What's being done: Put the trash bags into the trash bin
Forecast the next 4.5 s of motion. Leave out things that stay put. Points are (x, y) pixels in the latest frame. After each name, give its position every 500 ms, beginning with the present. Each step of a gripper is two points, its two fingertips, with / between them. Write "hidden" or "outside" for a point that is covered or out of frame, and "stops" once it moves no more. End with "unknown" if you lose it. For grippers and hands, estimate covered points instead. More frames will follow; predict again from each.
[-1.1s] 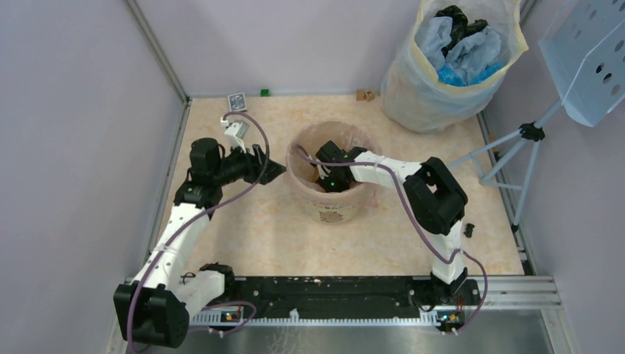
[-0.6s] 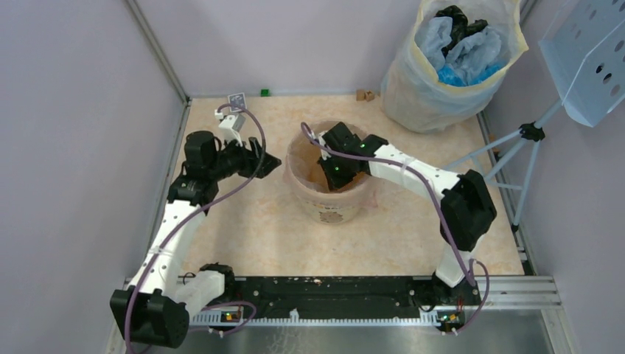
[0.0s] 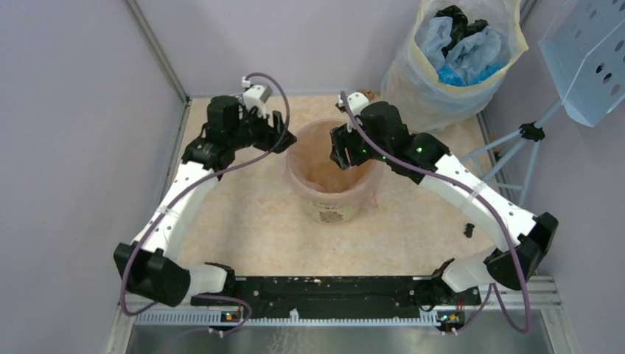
cream trash bin lined with pink bag: (333, 172) (329, 172) (323, 145) (319, 121) stops
robot's left gripper: (279, 133)/(296, 138) (293, 139)/(294, 139) (282, 117)/(282, 117) (276, 94)/(295, 99) (250, 124)/(279, 125) (243, 182)/(268, 179) (233, 175)/(260, 173) (223, 175)/(249, 172) (231, 172)/(255, 173) (232, 171)/(257, 173)
robot's right gripper: (331, 156)/(346, 147) (363, 143)/(380, 135) (373, 138)/(390, 134) (371, 170)/(391, 166) (370, 180)/(399, 173) (404, 175)/(434, 178) (433, 173)/(461, 183) (434, 164)/(462, 172) (422, 168)/(450, 172) (421, 168)/(450, 171)

